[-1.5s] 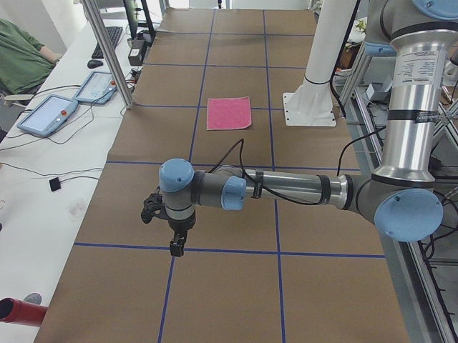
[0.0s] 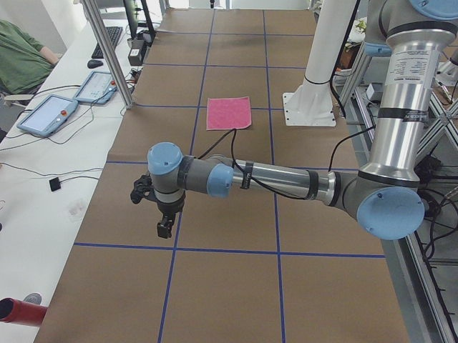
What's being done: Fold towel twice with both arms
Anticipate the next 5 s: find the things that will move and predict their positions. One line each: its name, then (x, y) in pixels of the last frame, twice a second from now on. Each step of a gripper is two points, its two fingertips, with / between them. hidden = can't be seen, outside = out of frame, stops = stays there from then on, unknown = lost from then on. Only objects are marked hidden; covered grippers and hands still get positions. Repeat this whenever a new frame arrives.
robot's left gripper: (168, 234)/(179, 211) (164, 183)/(173, 164) (188, 150)/(189, 132) (212, 129)/(207, 113) (234, 121)/(228, 105) (245, 123)/(240, 108) (250, 125)/(245, 110) (250, 128)/(245, 115) (250, 127)/(247, 118) (252, 127)/(249, 119) (252, 125)/(250, 121)
robot's right gripper: (213, 7)/(214, 1) (203, 21)/(205, 15) (203, 36)/(206, 32) (210, 49)/(214, 48) (226, 68)/(230, 66) (237, 77)/(240, 75) (243, 82)/(245, 79) stops

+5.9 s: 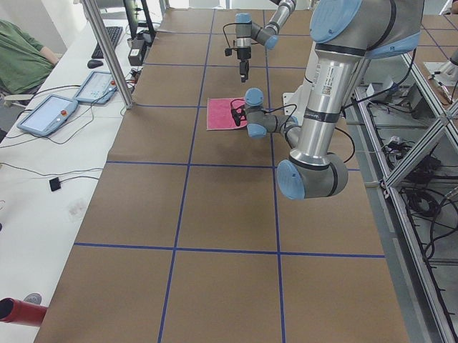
robot's left gripper: (251, 122)/(251, 122) (251, 121)/(251, 121) (251, 121)/(251, 121) (251, 122)/(251, 122) (251, 122)/(251, 122) (251, 121)/(251, 121) (251, 121)/(251, 121) (250, 121)/(250, 121) (250, 122)/(250, 122) (251, 120)/(251, 120) (253, 112)/(253, 112)
robot's right gripper: (244, 82)/(246, 79) (243, 85)/(245, 83) (243, 92)/(245, 89) (243, 95)/(245, 92) (244, 97)/(245, 94) (244, 97)/(246, 95) (245, 98)/(246, 95) (245, 99)/(246, 97) (245, 99)/(246, 98) (246, 97)/(246, 97) (248, 92)/(248, 92)

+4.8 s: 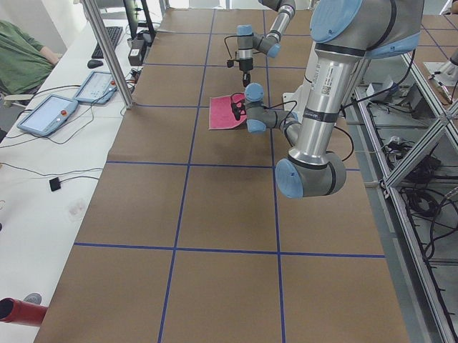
robot's left gripper: (251, 115)/(251, 115) (252, 111)/(252, 111) (237, 109)/(237, 109) (229, 110)/(229, 110) (225, 115)/(225, 115) (222, 118)/(222, 118) (221, 118)/(221, 118) (219, 118)/(219, 118) (219, 119)/(219, 119) (221, 122)/(217, 113) (217, 122)/(211, 107)
robot's right gripper: (247, 93)/(247, 93) (248, 91)/(248, 91) (237, 89)/(237, 89) (228, 93)/(228, 93) (220, 94)/(220, 94) (217, 94)/(217, 94) (215, 95)/(215, 95) (214, 94)/(214, 94) (213, 95)/(214, 94) (210, 94)/(213, 91) (208, 91)/(214, 88)

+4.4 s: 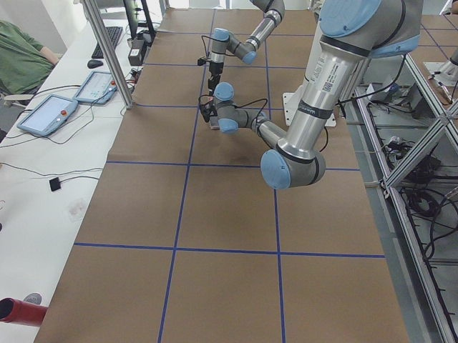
pink and grey towel: (222, 114) (222, 114) (222, 114) (222, 114) (222, 114) (222, 112) (221, 109) (224, 108) (231, 107) (238, 107) (241, 110)
robot's left gripper: (220, 121)/(218, 116) (219, 123)/(213, 109) (211, 122)/(205, 107) (210, 122)/(203, 106) (209, 122)/(203, 107) (209, 123)/(203, 108) (209, 124)/(202, 109) stops
robot's right gripper: (211, 94)/(213, 93) (208, 92)/(213, 88) (210, 92)/(216, 88) (217, 95)/(222, 91) (220, 98)/(225, 93) (223, 97)/(223, 96) (220, 90)/(220, 89) (215, 84)/(215, 84) (229, 79)/(229, 79) (249, 84)/(249, 84) (249, 94)/(249, 93)

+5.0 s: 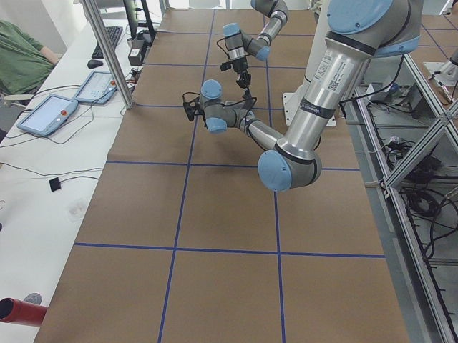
robot's left gripper: (206, 125)/(200, 109) (206, 125)/(199, 110) (206, 125)/(200, 110) (209, 125)/(203, 109) (217, 124)/(211, 108) (231, 123)/(223, 108) (254, 128)/(247, 113) (260, 127)/(255, 115) (263, 127)/(258, 117) (264, 127)/(260, 118) (263, 124)/(261, 121)
robot's right gripper: (248, 94)/(249, 94) (243, 101)/(244, 101) (242, 103)/(245, 102) (233, 97)/(240, 95) (216, 79)/(223, 77) (204, 70)/(210, 67) stops

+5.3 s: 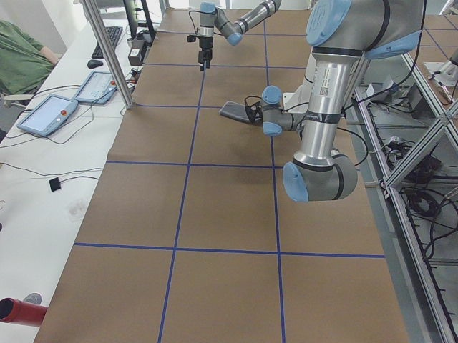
pink and grey towel: (243, 113) (241, 112) (238, 111) (236, 110) (234, 110) (232, 110) (230, 110) (228, 109) (226, 109) (225, 109) (223, 109)
robot's left gripper: (262, 118)/(262, 118) (263, 105)/(263, 105) (249, 100)/(249, 100) (235, 108)/(235, 107) (233, 103)/(233, 103) (228, 103)/(228, 103) (224, 100)/(224, 100) (223, 97)/(223, 97) (221, 99)/(221, 99) (216, 100)/(216, 100) (212, 103)/(212, 103)

